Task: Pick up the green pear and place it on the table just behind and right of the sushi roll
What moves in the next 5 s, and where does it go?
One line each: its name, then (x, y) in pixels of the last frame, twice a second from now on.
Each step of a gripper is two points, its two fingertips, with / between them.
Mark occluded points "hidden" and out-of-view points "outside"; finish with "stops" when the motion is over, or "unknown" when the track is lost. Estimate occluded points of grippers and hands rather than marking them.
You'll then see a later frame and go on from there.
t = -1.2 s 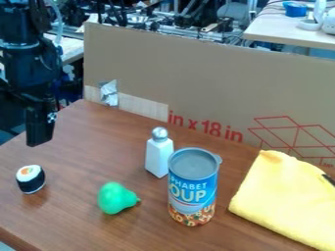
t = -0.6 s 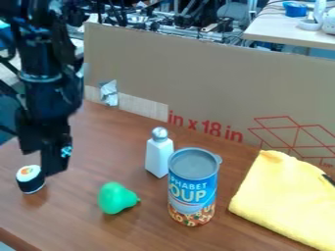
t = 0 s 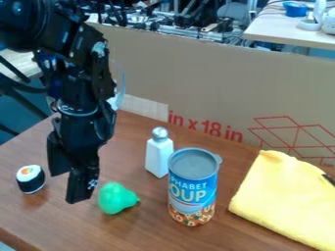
green pear: (117, 199) (117, 199) (117, 199) (116, 198) (114, 197) (112, 196) (96, 173) (75, 157) (64, 136) (67, 144) (71, 151)
black robot gripper: (60, 173)/(79, 200) (75, 171)/(93, 197) (88, 173)/(105, 197) (98, 176)/(114, 198) (98, 183)/(113, 204) (97, 190)/(113, 210) (80, 173)/(98, 193) (60, 160)/(80, 173) (50, 142)/(71, 149) (53, 149)/(75, 156) (57, 157)/(79, 164)

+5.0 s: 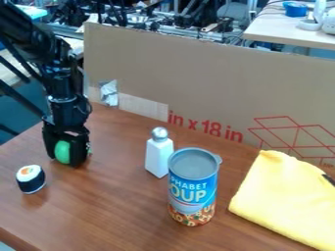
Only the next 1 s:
black robot gripper: (57, 157)/(79, 164) (45, 141)/(68, 149) (38, 131)/(62, 140)

